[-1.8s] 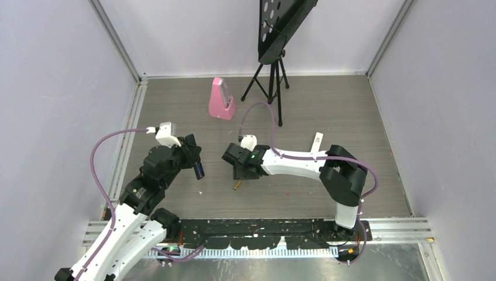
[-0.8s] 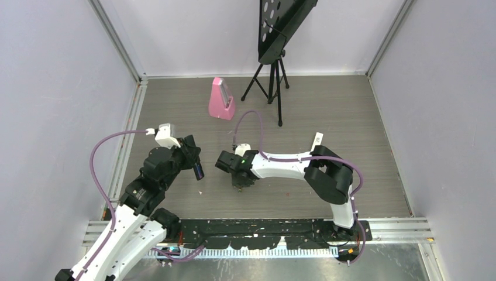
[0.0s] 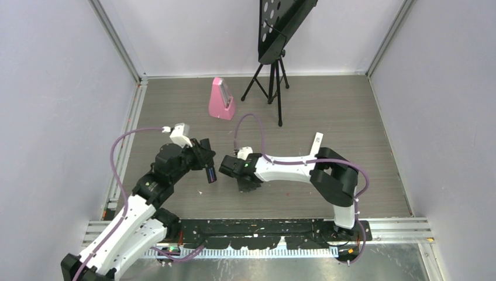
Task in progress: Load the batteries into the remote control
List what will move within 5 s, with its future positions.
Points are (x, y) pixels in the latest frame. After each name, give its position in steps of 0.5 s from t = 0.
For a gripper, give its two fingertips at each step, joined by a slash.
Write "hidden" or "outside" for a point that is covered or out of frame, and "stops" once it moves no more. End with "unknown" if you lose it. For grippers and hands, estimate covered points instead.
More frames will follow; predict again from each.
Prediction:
black remote control: (208, 161) (238, 158) (240, 155) (240, 154) (241, 155) (241, 155) (240, 148) (239, 143) stops
small orange battery: hidden (254, 165) (246, 165) (245, 165) hidden hidden hidden (245, 152) (245, 149) stops
robot's left gripper: (211, 152)/(214, 152) (242, 151)/(244, 150) (246, 146)/(247, 145) (247, 146)/(248, 145) (247, 148)/(248, 146) (248, 148)/(248, 147) (246, 140)/(247, 138) (244, 134)/(244, 132) stops
robot's right gripper: (248, 188)/(248, 188) (255, 170)/(255, 170) (251, 172)/(251, 172) (248, 173)/(248, 173) (246, 173)/(249, 172) (242, 170)/(252, 169) (248, 162)/(262, 165) (248, 152)/(256, 157) (248, 148)/(253, 152) stops

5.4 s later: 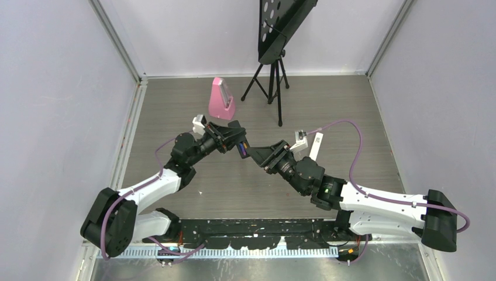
black remote control: (239, 140) (240, 141) (241, 143) (239, 147) (232, 153) (225, 158) (225, 159) (225, 159) stops
small orange battery: (246, 148) (246, 150) (246, 153) (243, 159) (238, 166) (231, 171) stops
black battery cover: hidden hidden hidden hidden hidden (286, 165) (286, 165) (286, 165) (285, 165) (282, 166) (268, 169)
robot's left gripper: (245, 131)/(245, 129) (247, 132)/(246, 130) (246, 134)/(245, 132) (246, 137)/(246, 136) (238, 143)/(239, 142) (228, 150)/(230, 149) stops
robot's right gripper: (248, 148)/(252, 150) (248, 147)/(250, 149) (246, 146)/(248, 148) (243, 151)/(245, 152) (250, 149)/(265, 149) (276, 156)/(297, 156) (279, 165)/(296, 162) (282, 167)/(290, 165) (281, 168)/(289, 166) (281, 169)/(290, 167) (268, 171)/(276, 168)

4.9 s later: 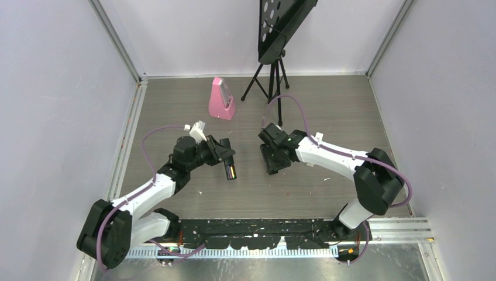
black battery cover: (272, 168) (249, 168) (238, 166) (233, 167) (232, 169) (232, 171) (234, 171) (235, 171) stops
robot's right gripper: (269, 170)/(277, 168) (248, 171)/(257, 169) (236, 168)/(244, 166) (232, 171)/(240, 169) (230, 174)/(238, 172) (230, 176)/(238, 173) (231, 174)/(241, 172) (232, 173)/(242, 171) (230, 169)/(241, 167) (228, 169)/(245, 165) (227, 161)/(248, 161)

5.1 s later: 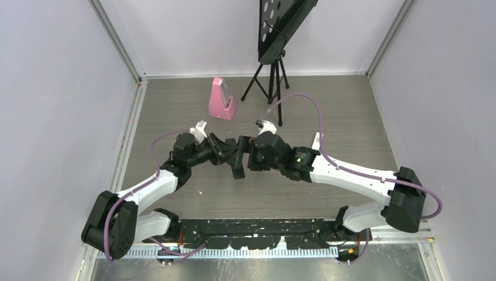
black remote control: (235, 158) (235, 152) (234, 149) (231, 144) (230, 144) (233, 148) (235, 151) (235, 152) (243, 151) (265, 149) (276, 148)
black battery cover: (238, 170) (239, 164) (239, 161) (236, 156) (234, 157) (235, 161) (236, 166) (236, 167) (242, 166) (263, 162) (274, 161)
robot's left gripper: (239, 152)/(240, 150) (239, 144)/(240, 143) (238, 140)/(238, 138) (237, 137)/(237, 135) (232, 134)/(232, 132) (237, 135)/(237, 134) (243, 143)/(243, 142) (244, 144)/(244, 143) (244, 144)/(244, 144) (238, 152)/(245, 145) (217, 149)/(233, 144)
robot's right gripper: (229, 161)/(249, 162) (234, 156)/(247, 163) (236, 155)/(241, 160) (233, 150)/(234, 153) (229, 147)/(230, 149) (228, 151)/(229, 152) (232, 152)/(238, 155) (232, 160)/(238, 161) (233, 161)/(234, 161) (247, 158)/(248, 158) (290, 158)/(293, 158)

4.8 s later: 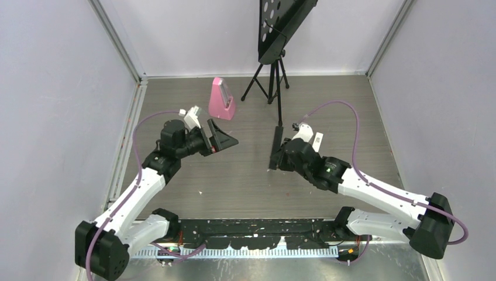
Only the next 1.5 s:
black remote control: (276, 148) hidden (284, 160) (281, 160)
robot's left gripper: (225, 146)/(238, 141) (212, 155)/(229, 151) (209, 156)/(227, 153) (207, 156)/(225, 153)
robot's right gripper: (273, 157)/(275, 157) (294, 160)/(296, 160) (291, 166)/(293, 166) (277, 169)/(287, 166)

